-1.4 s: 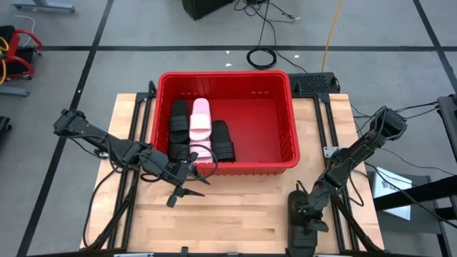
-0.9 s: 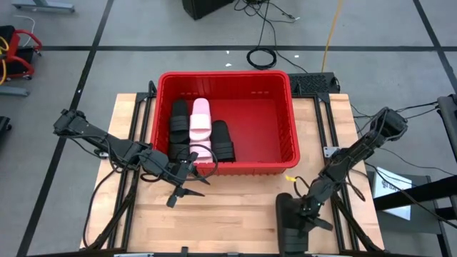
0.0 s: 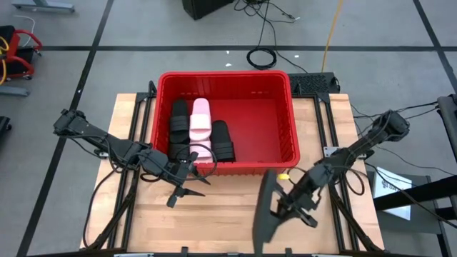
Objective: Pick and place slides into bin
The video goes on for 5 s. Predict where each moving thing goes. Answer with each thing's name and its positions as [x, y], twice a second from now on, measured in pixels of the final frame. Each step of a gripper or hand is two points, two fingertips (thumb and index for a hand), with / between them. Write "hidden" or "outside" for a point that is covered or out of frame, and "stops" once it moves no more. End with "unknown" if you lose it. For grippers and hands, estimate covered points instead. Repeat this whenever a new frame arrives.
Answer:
black slide sandal: [265, 213] [263, 172] [262, 131] [256, 97] [248, 80] [241, 75] [236, 62] [251, 38] [250, 52] [235, 74] [233, 89]
robot's left gripper: [210, 185]/[205, 196] [213, 169]/[211, 181] [199, 131]/[200, 143] [193, 101]/[194, 111] [186, 89]/[188, 99] [184, 84]/[186, 93] stops
robot's right gripper: [278, 228]/[277, 228] [266, 199]/[266, 199] [271, 150]/[271, 150] [264, 106]/[263, 106] [255, 86]/[255, 86] [249, 81]/[249, 80] [244, 71]/[244, 71] [245, 47]/[245, 47] [247, 59]/[247, 58] [234, 83]/[234, 83] [232, 96]/[232, 96]

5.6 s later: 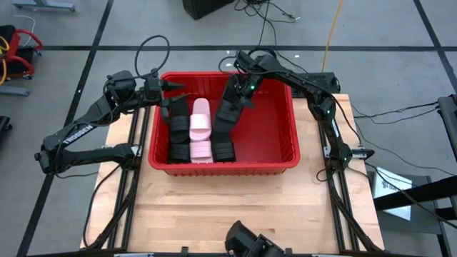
black slide sandal: [229, 104] [227, 110] [226, 117] [226, 118] [225, 119] [224, 121] stops
robot's right gripper: [229, 109]/[229, 109] [226, 115]/[226, 115] [226, 122]/[226, 122] [226, 124]/[226, 124] [225, 125]/[225, 125] [226, 128]/[226, 128] [228, 126]/[228, 126] [229, 128]/[228, 128] [227, 128]/[226, 126] stops

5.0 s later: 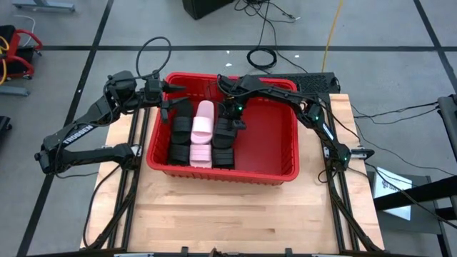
robot's left gripper: [185, 88]/[187, 97] [185, 88]/[187, 97] [185, 89]/[187, 98] [185, 89]/[187, 99] [185, 90]/[187, 99] [185, 89]/[187, 98] [185, 89]/[187, 98] [185, 90]/[187, 99] [185, 89]/[187, 98] [174, 90]/[176, 99] [176, 106]/[176, 116]
robot's right gripper: [226, 131]/[224, 126] [224, 131]/[222, 124] [225, 126]/[222, 119] [221, 114]/[220, 107] [225, 119]/[224, 112] [220, 118]/[219, 110] [221, 126]/[220, 120] [218, 112]/[217, 106] [214, 103]/[215, 96] [210, 106]/[211, 99] [210, 128]/[210, 120]

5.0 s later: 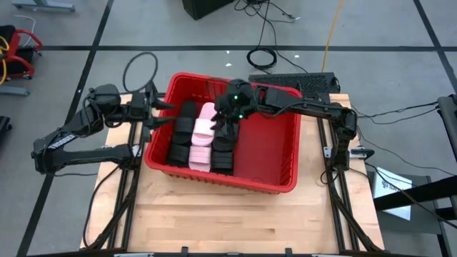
robot's left gripper: [176, 106]/[176, 116] [180, 125]/[179, 137] [183, 141]/[182, 152] [178, 146]/[177, 158] [176, 145]/[175, 156] [173, 138]/[172, 148] [168, 137]/[167, 147] [167, 133]/[167, 144] [158, 130]/[158, 140] [157, 129]/[158, 139] [153, 131]/[153, 142]
robot's right gripper: [210, 128]/[210, 120] [211, 153]/[210, 145] [241, 152]/[238, 143] [270, 149]/[266, 139] [272, 150]/[269, 141] [274, 150]/[269, 141] [297, 152]/[292, 142] [318, 148]/[313, 138] [335, 150]/[331, 139] stops

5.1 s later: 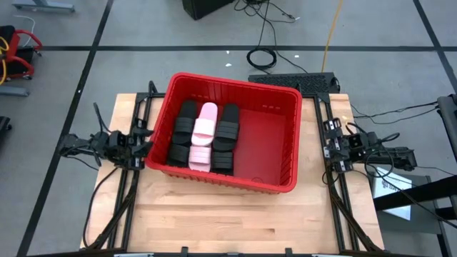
black slide sandal: [227, 127] [227, 127] [227, 127] [227, 127] [227, 124] [226, 121] stops
red plastic bin: [225, 132] [225, 132] [225, 132] [225, 132] [227, 128] [228, 124] stops
human hand: outside outside outside outside outside [259, 199]/[253, 179] [260, 208]/[255, 189] outside outside outside outside
robot's left gripper: [153, 132]/[153, 143] [159, 135]/[159, 145] [159, 133]/[159, 143] [161, 128]/[163, 138] stops
robot's right gripper: [332, 150]/[329, 139] [315, 153]/[313, 143] stops

